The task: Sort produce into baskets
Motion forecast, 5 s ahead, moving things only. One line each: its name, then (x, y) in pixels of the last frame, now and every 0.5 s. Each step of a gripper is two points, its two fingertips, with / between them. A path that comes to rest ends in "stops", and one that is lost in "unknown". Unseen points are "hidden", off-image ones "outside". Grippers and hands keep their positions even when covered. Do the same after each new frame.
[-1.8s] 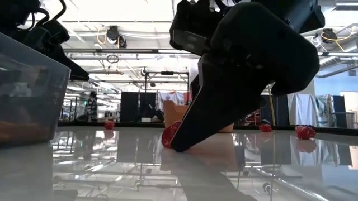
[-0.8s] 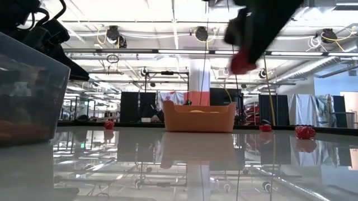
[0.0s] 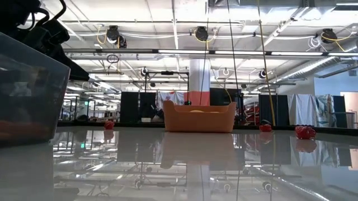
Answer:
red toy berry: (109, 125) (109, 125) (109, 125) (109, 125) (109, 125) (109, 125) (109, 125) (110, 125) (112, 126) (110, 125) (139, 97)
robot's left gripper: (89, 79)/(88, 76) (89, 79)/(88, 76) (89, 79)/(88, 76) (89, 79)/(88, 76) (89, 79)/(87, 76) (88, 79)/(86, 75) (89, 77)/(89, 70) (89, 76)/(89, 68) (87, 79)/(88, 72) (86, 82)/(86, 75) (83, 87)/(84, 80)
robot's right gripper: outside outside outside (238, 23)/(246, 35) (162, 18)/(170, 27) (128, 57)/(139, 63) (110, 90)/(123, 93) (99, 112)/(113, 114) (100, 124)/(114, 126) (105, 124)/(109, 124) (130, 101)/(133, 101)

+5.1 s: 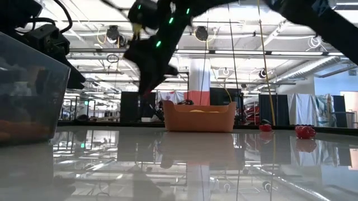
red toy berry: (145, 92) (191, 63) hidden hidden hidden hidden hidden hidden hidden hidden hidden
robot's left gripper: (84, 88)/(85, 81) (88, 88)/(90, 82) (113, 43)/(111, 36) (132, 56)/(132, 50) (137, 57)/(137, 52) (136, 55)/(135, 49) (136, 56)/(135, 51) (135, 61)/(133, 56) (135, 61)/(133, 56) (137, 64)/(136, 59) (137, 64)/(136, 60)
robot's right gripper: (139, 95)/(142, 95) (187, 69)/(189, 69) (266, 46)/(265, 47) outside outside outside (332, 56)/(347, 56) (266, 90)/(275, 90) (255, 112)/(269, 111) (255, 122)/(273, 122) (256, 129)/(276, 130)

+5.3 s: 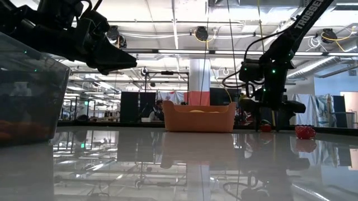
red toy berry: (266, 128) (267, 128) (261, 118) (278, 102) (304, 91) hidden hidden hidden hidden hidden hidden
robot's left gripper: (137, 64)/(136, 61) (137, 64)/(136, 61) (137, 64)/(136, 61) (137, 64)/(136, 61) (137, 62)/(136, 59) (141, 43)/(140, 38) (141, 39)/(140, 34) stops
robot's right gripper: (255, 132)/(275, 132) (258, 132)/(270, 133) (245, 123)/(254, 125) (266, 108)/(276, 110) (328, 91)/(338, 92) outside outside outside outside (325, 98)/(337, 99) (309, 134)/(326, 131)

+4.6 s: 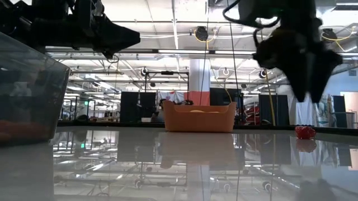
red toy berry: (305, 132) (307, 132) (296, 132) (296, 132) (296, 132) (294, 131) (298, 117) hidden hidden hidden hidden
robot's right gripper: (306, 102)/(319, 103) (307, 138)/(324, 135) (297, 139)/(316, 137) (291, 137)/(311, 135) (285, 137)/(304, 135) (294, 137)/(305, 137) (303, 134)/(311, 136) outside outside outside outside

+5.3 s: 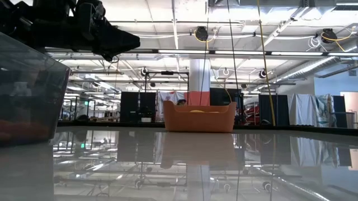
robot's left gripper: (141, 44)/(140, 39) (141, 43)/(138, 38) (136, 49)/(135, 45) (114, 34)/(112, 29) (104, 34)/(102, 29) (105, 46)/(103, 41) (105, 46)/(103, 41) (105, 48)/(103, 42) (104, 63)/(103, 57) (103, 72)/(102, 68) (102, 74)/(101, 70)
robot's right gripper: outside (288, 35)/(292, 44) (212, 51)/(212, 51) (198, 59)/(198, 59) (219, 51)/(219, 51) (250, 56)/(250, 56) (263, 64)/(263, 64) (267, 78)/(267, 78) (269, 86)/(269, 86) stops

